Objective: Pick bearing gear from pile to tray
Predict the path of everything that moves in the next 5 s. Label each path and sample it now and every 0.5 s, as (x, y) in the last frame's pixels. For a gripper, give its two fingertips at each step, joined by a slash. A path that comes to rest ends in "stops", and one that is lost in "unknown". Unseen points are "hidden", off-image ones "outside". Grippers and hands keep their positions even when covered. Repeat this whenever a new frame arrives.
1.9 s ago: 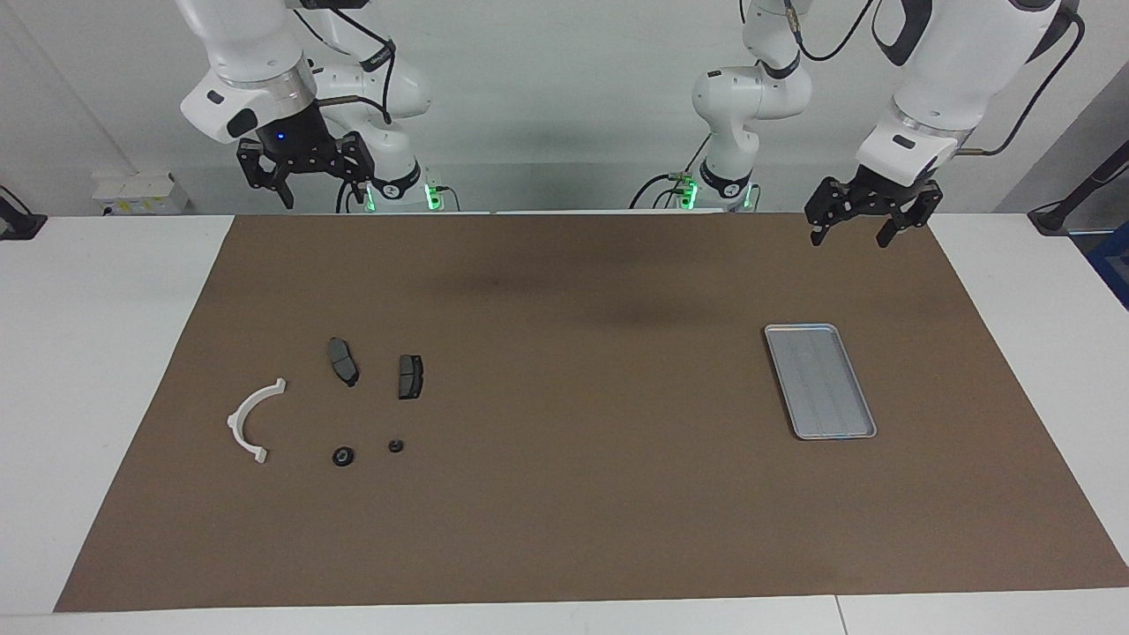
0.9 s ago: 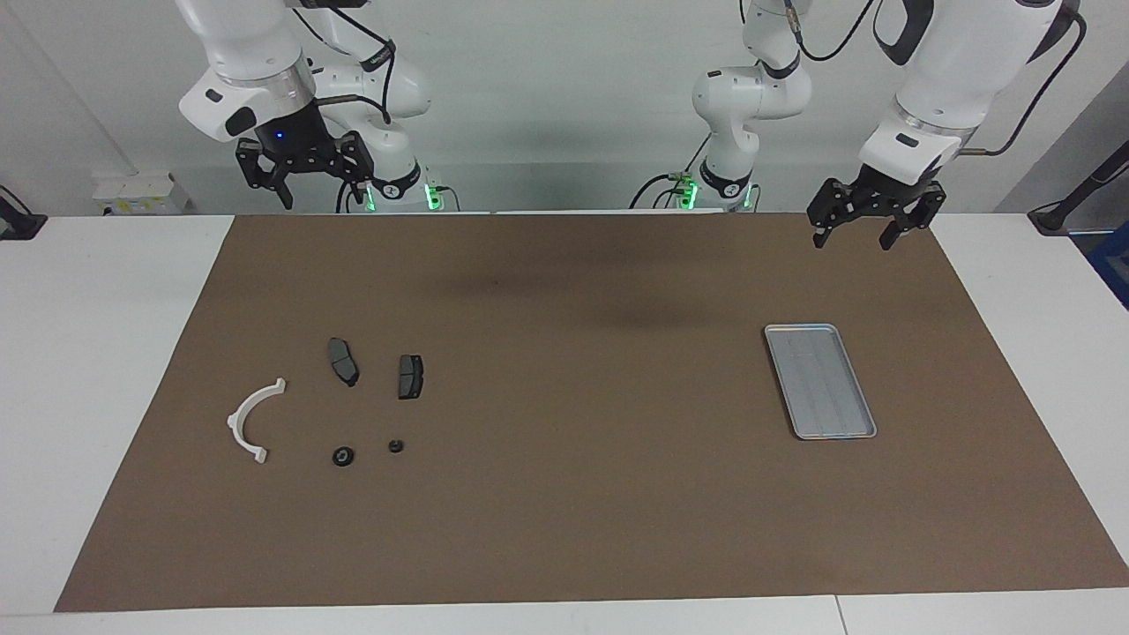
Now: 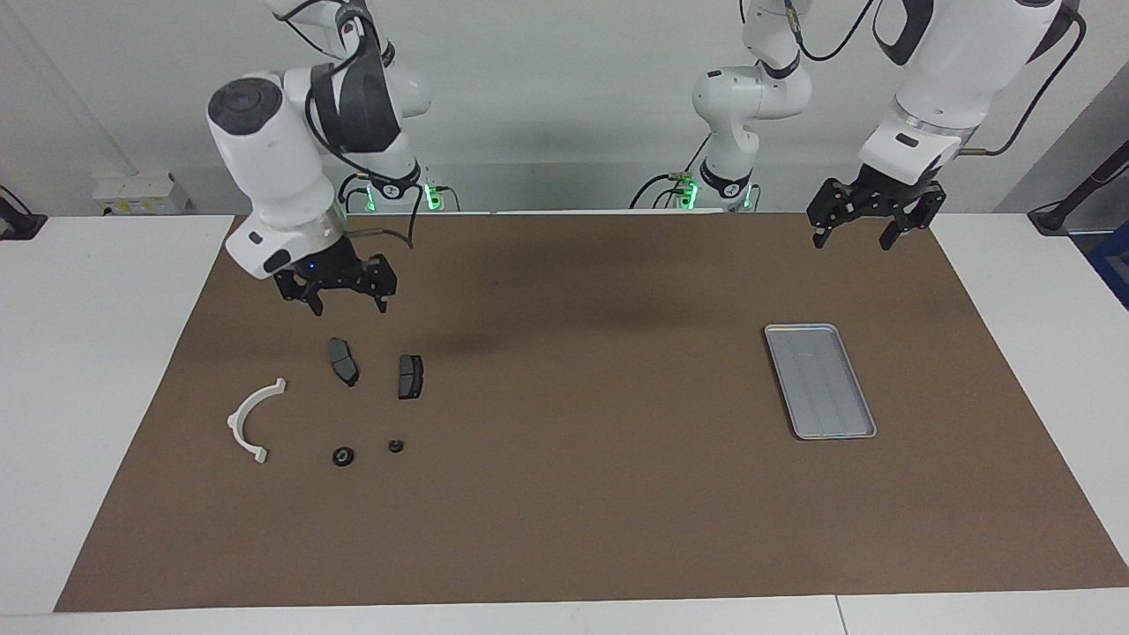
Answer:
small black bearing gear: (395, 446) (395, 446) (395, 446) (395, 446) (396, 446) (401, 416) (475, 353) (570, 318) (604, 327) (608, 345) (612, 362)
robot's right gripper: (324, 318)/(383, 315) (367, 406)/(414, 409) (369, 441)/(413, 448) (376, 446)/(408, 453) (388, 449)/(400, 453) (381, 427)/(394, 431) (446, 339)/(460, 343) (587, 311)/(598, 317) (608, 350)/(617, 356) (606, 364)/(616, 371) (582, 351)/(616, 377)

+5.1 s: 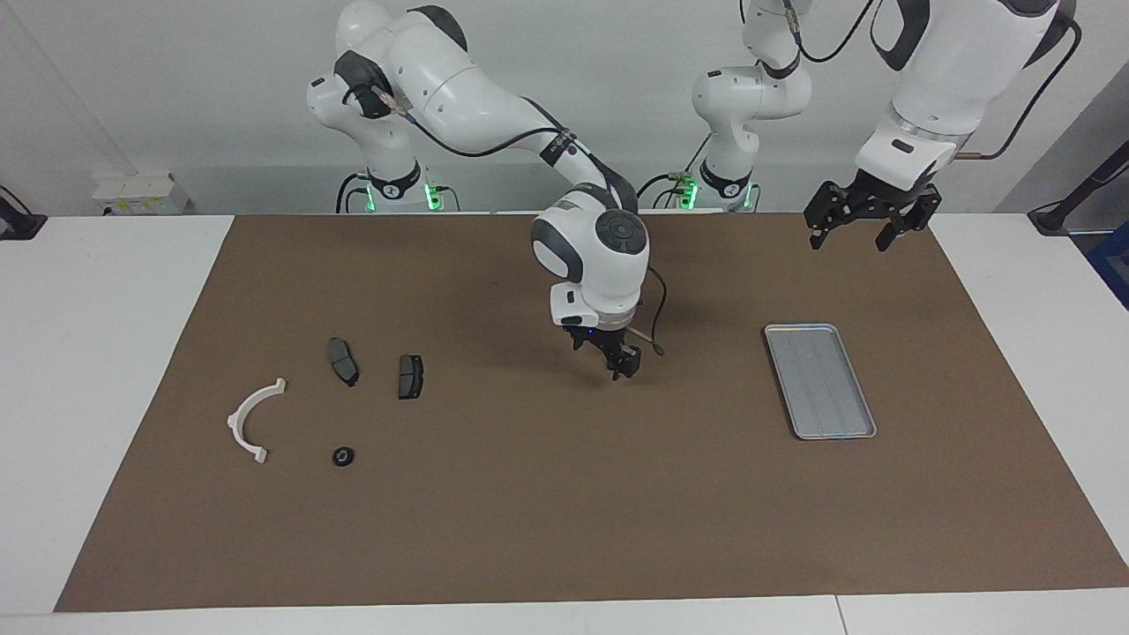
small black bearing gear: (612, 365) (612, 365) (612, 365) (612, 365) (612, 365) (617, 367) (678, 370) (834, 362) (810, 362) stops
larger black bearing gear: (342, 457) (342, 457) (342, 457) (342, 457) (342, 457) (342, 457) (363, 440) (464, 378) (586, 352) (611, 360) (613, 376)
robot's left gripper: (818, 244)/(878, 244) (681, 303)/(733, 298) (603, 350)/(649, 345) (596, 360)/(641, 354) (604, 364)/(631, 361) (613, 371)/(624, 369) (770, 352)/(783, 351) (829, 362)/(841, 363) (808, 360)/(819, 361) (802, 360)/(820, 361) (800, 349)/(848, 353)
robot's right gripper: (572, 351)/(609, 379) (416, 375)/(467, 396) (308, 411)/(356, 431) (309, 436)/(354, 456) (321, 448)/(363, 465) (332, 455)/(349, 462) (338, 441)/(354, 447) (457, 369)/(474, 379) (586, 344)/(600, 355) (611, 370)/(624, 380) (609, 376)/(624, 386)

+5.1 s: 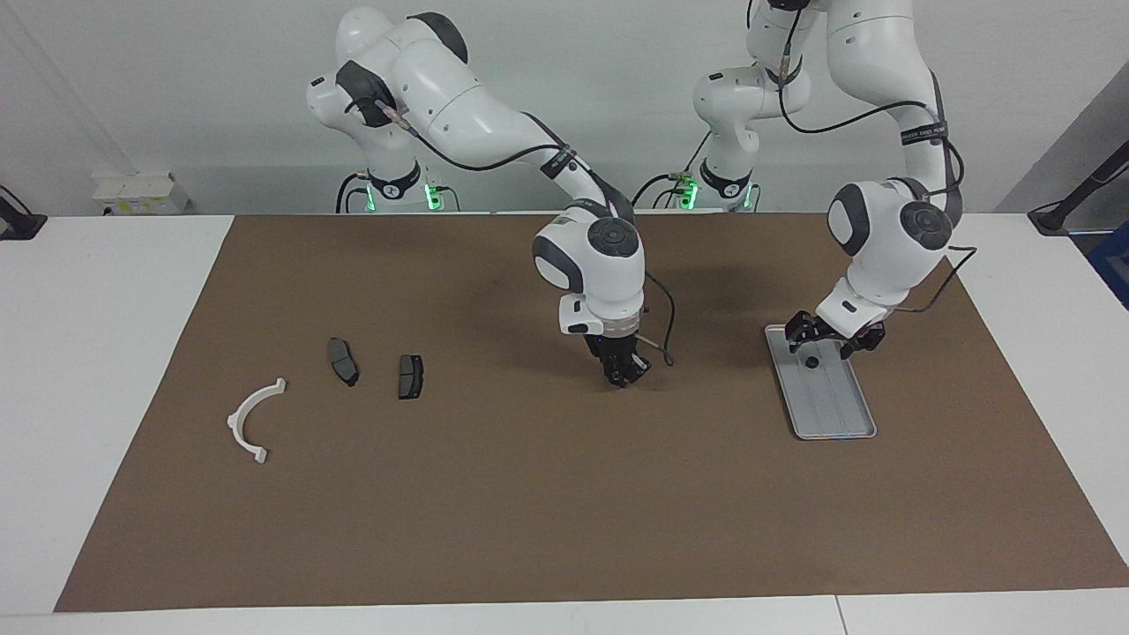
larger black bearing gear: (614, 379) (614, 379) (614, 379) (614, 379) (614, 379) (614, 379) (614, 379) (640, 384) (836, 378) (820, 384) (817, 383)
robot's left gripper: (803, 346)/(852, 350) (743, 346)/(793, 342) (606, 354)/(653, 344) (593, 388)/(638, 378) (597, 395)/(637, 386) (601, 391)/(638, 381) (609, 388)/(628, 383) (681, 388)/(699, 384) (841, 381)/(859, 381) (815, 390)/(833, 391) (812, 390)/(829, 390)
robot's right gripper: (608, 376)/(623, 387) (556, 374)/(592, 405) (468, 382)/(514, 407) (403, 398)/(458, 409) (325, 374)/(387, 371) (261, 253)/(327, 250) (264, 211)/(330, 210) stops

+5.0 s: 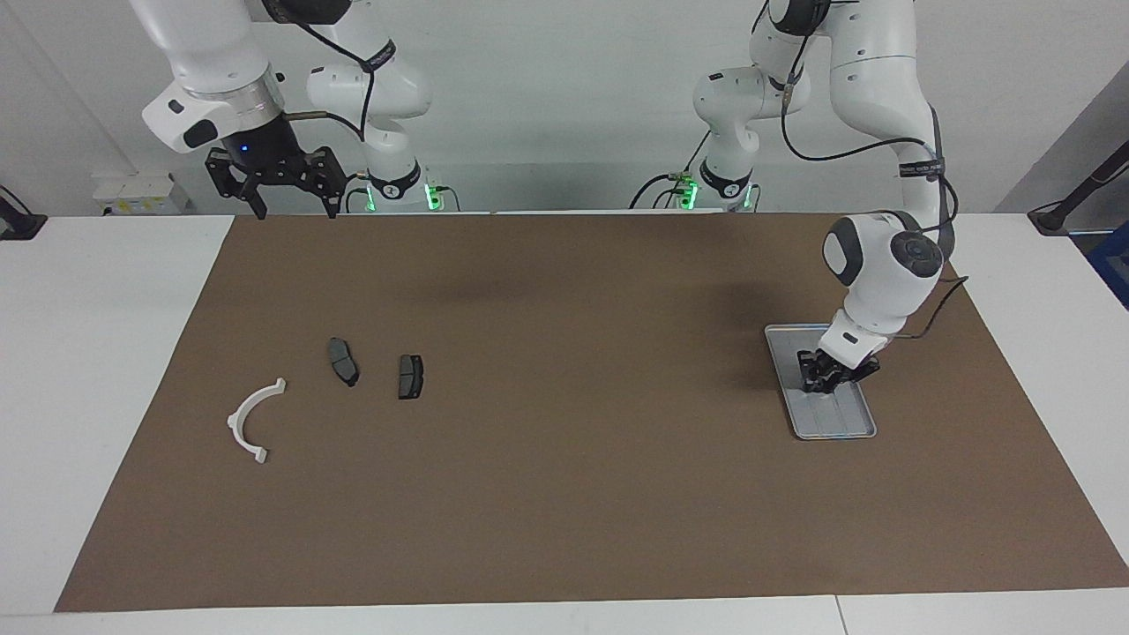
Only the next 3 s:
robot's left gripper: (812, 390)/(829, 390) (831, 371)/(880, 372) (911, 286)/(969, 276) (865, 227)/(922, 220) (851, 212)/(909, 207) (853, 219)/(912, 214) (850, 221)/(909, 217)

